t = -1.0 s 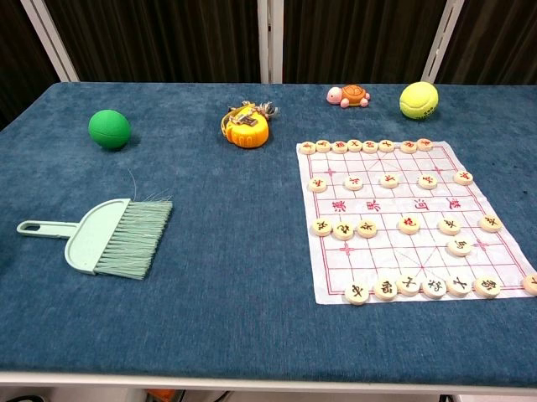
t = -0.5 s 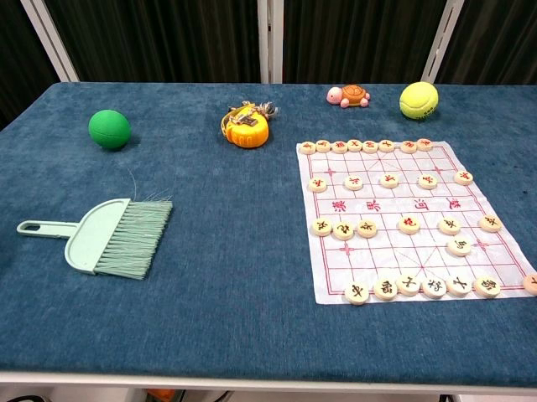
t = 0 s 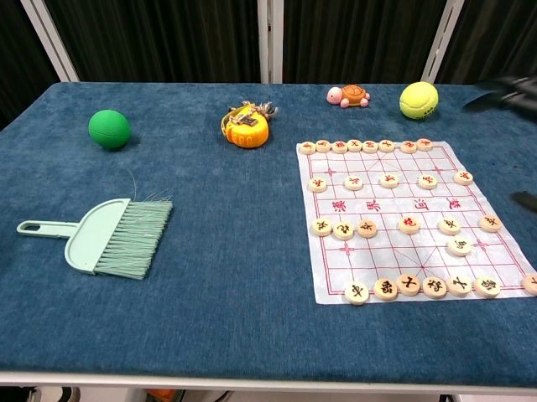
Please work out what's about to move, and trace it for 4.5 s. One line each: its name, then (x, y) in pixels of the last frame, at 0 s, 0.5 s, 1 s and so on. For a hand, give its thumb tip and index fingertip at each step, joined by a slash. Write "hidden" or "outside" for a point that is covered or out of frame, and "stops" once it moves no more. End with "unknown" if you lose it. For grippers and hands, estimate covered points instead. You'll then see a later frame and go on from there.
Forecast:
round wooden xiangqi piece with black character: (343, 230) (343, 230) (343, 230) (343, 230) (344, 226) (380, 213) (407, 213) (411, 219) stops
five-fingered robot hand: (514, 197)/(464, 109) (388, 235)/(349, 178) (362, 241)/(337, 201) (351, 242)/(335, 217) (350, 237)/(338, 216) (385, 224)/(374, 202) (414, 223)/(401, 202) (423, 223)/(401, 184) (430, 214)/(397, 147) outside

